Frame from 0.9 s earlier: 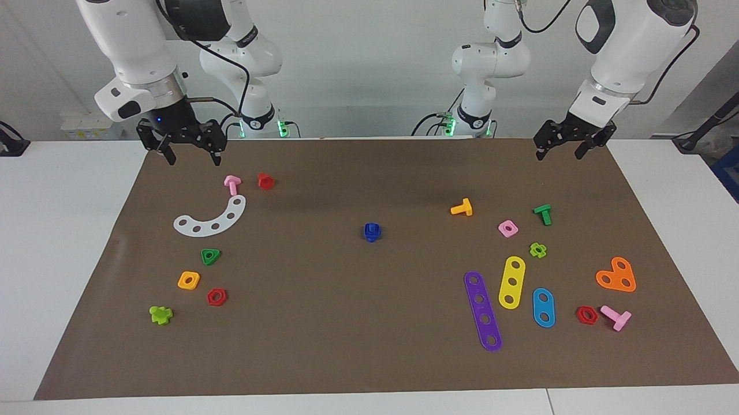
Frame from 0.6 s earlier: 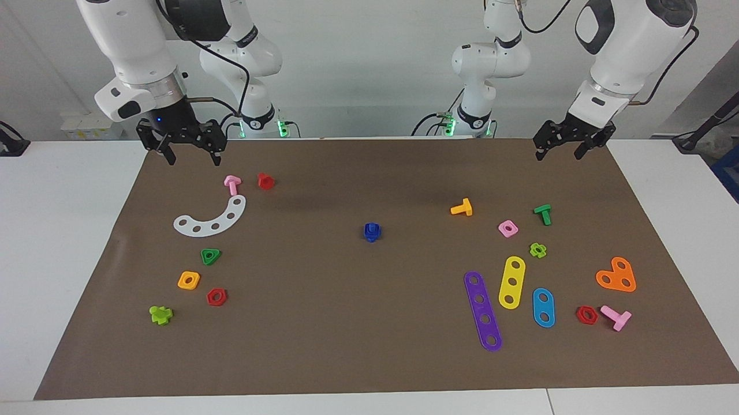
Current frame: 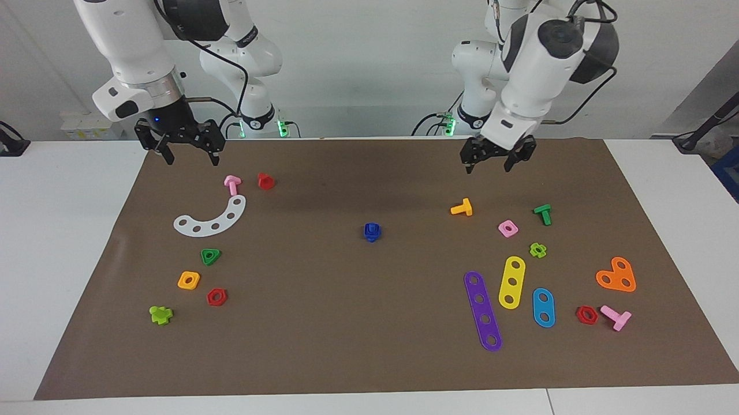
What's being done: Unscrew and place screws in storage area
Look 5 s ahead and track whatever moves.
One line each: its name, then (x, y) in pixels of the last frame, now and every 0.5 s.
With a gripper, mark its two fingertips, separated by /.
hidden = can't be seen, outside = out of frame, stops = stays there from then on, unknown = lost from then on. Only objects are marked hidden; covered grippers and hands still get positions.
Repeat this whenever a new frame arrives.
blue square nut: (372, 229) (372, 229) (372, 229) (373, 229) (373, 231) (373, 229) (381, 225) (411, 230) (464, 248) (479, 250) (480, 250)
robot's left gripper: (459, 174)/(494, 172) (391, 212)/(421, 208) (361, 233)/(389, 229) (361, 237)/(385, 236) (362, 236)/(380, 236) (364, 234)/(378, 234) (367, 227)/(382, 226) (405, 237)/(421, 235) (469, 257)/(484, 257) (471, 249)/(495, 249) (508, 222)/(539, 219)
robot's right gripper: (173, 162)/(215, 163) (173, 162)/(215, 163) (173, 162)/(215, 163) (174, 162)/(216, 163) (175, 161)/(216, 163) (175, 161)/(216, 162) (175, 161)/(216, 162) (198, 173)/(238, 173) (257, 187)/(293, 185) (326, 208)/(355, 205) (353, 220)/(376, 217)

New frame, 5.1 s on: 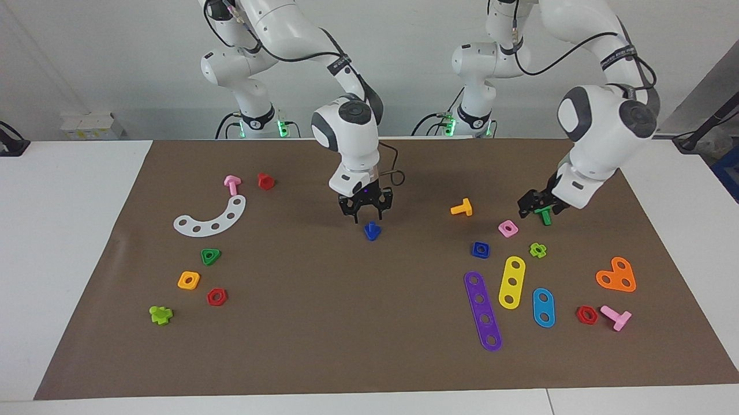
blue triangular-head screw: (372, 232) (372, 232) (370, 233) (336, 242) (297, 248) (259, 251) (248, 252) stops
robot's left gripper: (520, 214)/(551, 211) (572, 196)/(601, 188) (578, 165)/(615, 162) (551, 158)/(590, 159) (551, 159)/(589, 160) (552, 160)/(590, 160) (563, 156)/(602, 156) stops
robot's right gripper: (356, 221)/(379, 218) (362, 226)/(378, 223) (367, 226)/(373, 225) (335, 236)/(341, 235) (275, 243)/(282, 244) (254, 244)/(260, 245) (237, 245)/(249, 247) (206, 228)/(239, 234) (183, 187)/(221, 193) (170, 146)/(211, 151) (176, 146)/(217, 149)

